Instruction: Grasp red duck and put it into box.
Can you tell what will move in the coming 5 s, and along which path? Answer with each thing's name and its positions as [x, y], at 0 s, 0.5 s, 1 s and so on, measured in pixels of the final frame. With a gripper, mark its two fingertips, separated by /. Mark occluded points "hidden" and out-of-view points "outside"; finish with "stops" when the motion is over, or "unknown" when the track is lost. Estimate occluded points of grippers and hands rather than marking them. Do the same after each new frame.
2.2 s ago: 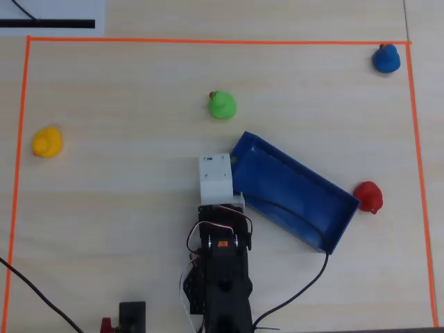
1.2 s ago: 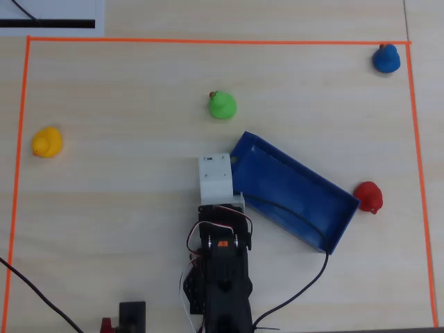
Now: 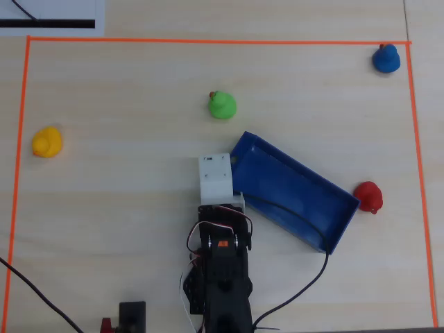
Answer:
gripper: [220, 208]/[215, 208] [220, 208]/[215, 208] [220, 208]/[216, 208] [225, 191]/[224, 191] [254, 160]/[254, 160] [378, 128]/[370, 120] [431, 159]/[420, 141] [413, 199]/[402, 177] [384, 213]/[371, 191] [384, 210]/[371, 188] [384, 213]/[372, 191]

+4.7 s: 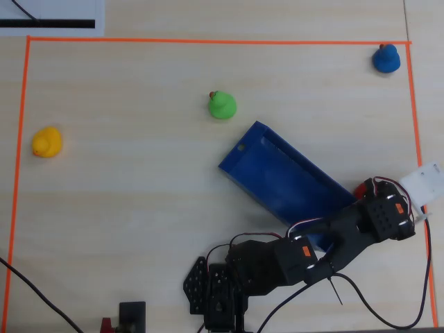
red duck: [368, 197] [368, 197] [372, 202] [375, 206] [383, 187] [346, 188] [313, 193] [304, 192] hidden [300, 220] [300, 220]
gripper: [384, 208]/[371, 186] [382, 214]/[369, 192] [382, 214]/[372, 197] [385, 215]/[382, 210] [404, 204]/[402, 200] [350, 195]/[347, 190] [313, 208]/[309, 205] [314, 198]/[307, 193] [317, 197]/[305, 188] [290, 161]/[281, 156] [226, 170]/[226, 170]

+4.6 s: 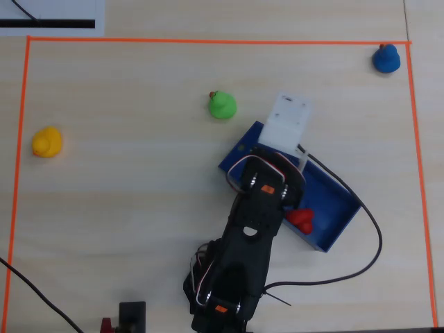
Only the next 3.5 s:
gripper: [270, 161]/[265, 159] [224, 174]/[223, 174] [216, 192]/[216, 192] [212, 203]/[212, 203] [213, 206]/[213, 206] stops

